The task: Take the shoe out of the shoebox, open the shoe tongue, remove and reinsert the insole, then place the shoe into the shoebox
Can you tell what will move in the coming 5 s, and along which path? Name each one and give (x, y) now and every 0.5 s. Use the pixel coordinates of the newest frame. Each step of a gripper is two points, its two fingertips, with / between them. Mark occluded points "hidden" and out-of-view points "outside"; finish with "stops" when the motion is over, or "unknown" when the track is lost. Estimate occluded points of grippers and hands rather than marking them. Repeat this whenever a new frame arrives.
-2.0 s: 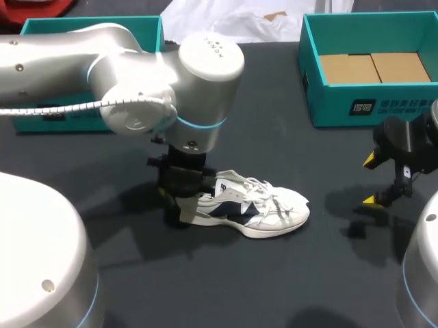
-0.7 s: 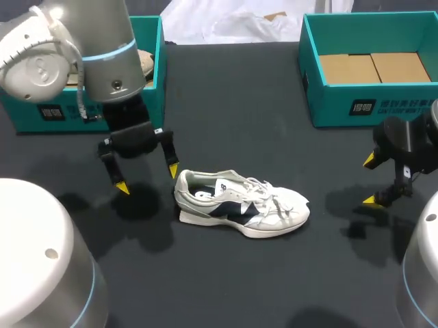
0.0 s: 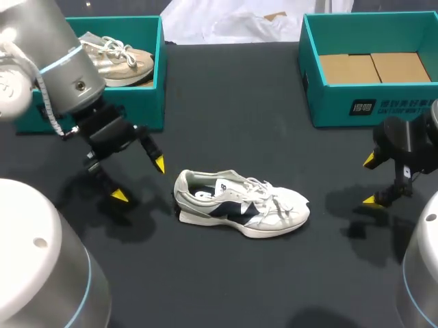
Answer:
robot's left gripper: (159, 174)/(127, 199) (145, 179)/(122, 210) (142, 182)/(125, 215) (138, 186)/(125, 221) (141, 186)/(133, 218) (136, 183)/(127, 212) (138, 181)/(128, 210) (151, 185)/(140, 213) (153, 184)/(142, 212) (161, 188)/(152, 217) (170, 187)/(160, 215)

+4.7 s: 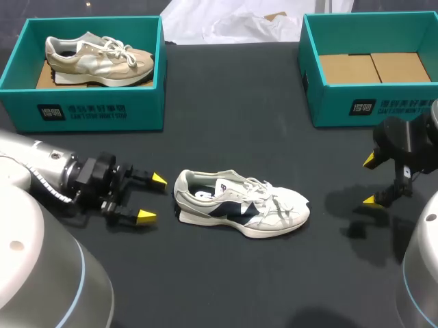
robot's left gripper: (165, 189)/(155, 217) (173, 186)/(164, 214) (180, 184)/(171, 212) (187, 187)/(177, 214) (192, 187)/(182, 215) (197, 185)/(188, 213) (204, 188)/(194, 216) (210, 191)/(202, 218) (206, 192)/(201, 219) stops

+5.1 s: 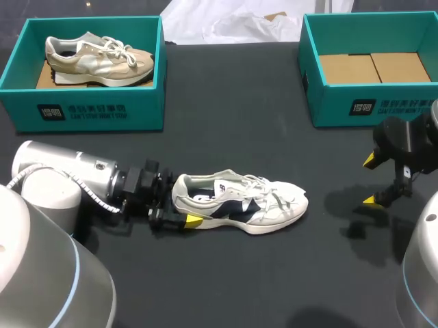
robot's right gripper: (366, 205)/(366, 172) (331, 193)/(347, 166) (306, 190)/(320, 164) (276, 194)/(300, 168) (241, 187)/(271, 165) (225, 182)/(261, 166) (208, 184)/(249, 175) (207, 185)/(248, 179) (209, 185)/(248, 177) (206, 190)/(244, 181) (206, 194)/(242, 183)

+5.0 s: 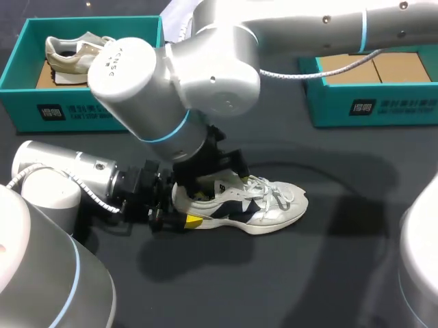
robot's right gripper: (206, 194)/(242, 183) (217, 198)/(251, 184) (229, 202)/(262, 187) (235, 194)/(260, 184) (240, 188)/(250, 185) (246, 180)/(247, 179) (261, 178)/(262, 178) (274, 179)/(275, 179) (282, 185)/(284, 185) (277, 189)/(290, 187) (283, 188)/(309, 185)

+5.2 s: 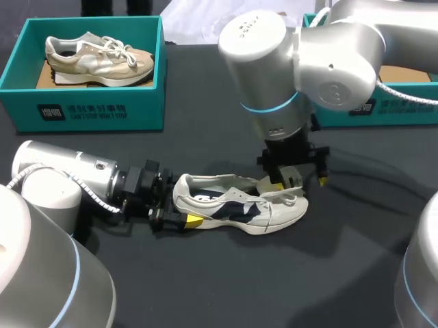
robot's right gripper: (285, 188)/(317, 184) (275, 175)/(313, 166) (258, 161)/(294, 145) (242, 164)/(263, 144) (227, 173)/(237, 146) (223, 169)/(224, 161) (223, 168)/(223, 167) (215, 178)/(215, 178) (212, 182)/(212, 182) (213, 194)/(213, 194) (225, 198)/(225, 197)

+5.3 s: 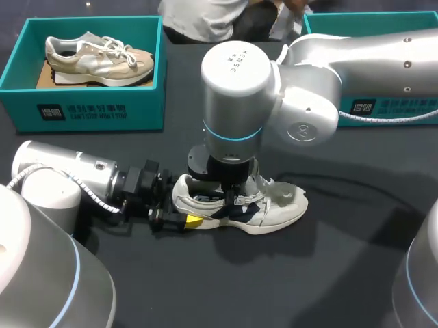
navy insole with blue edge: (240, 206) (240, 206) (240, 208) (240, 208) (240, 208) (242, 206) (244, 200) (237, 194) (219, 191) stops
robot's right gripper: (230, 204)/(230, 193) (232, 211)/(233, 197) (232, 209)/(233, 202) (233, 210)/(233, 208) (233, 210)/(233, 209) (238, 205)/(237, 204) (242, 196)/(242, 195) (235, 189)/(235, 188) (210, 184)/(210, 183) (208, 189)/(204, 179) (208, 186)/(205, 173)

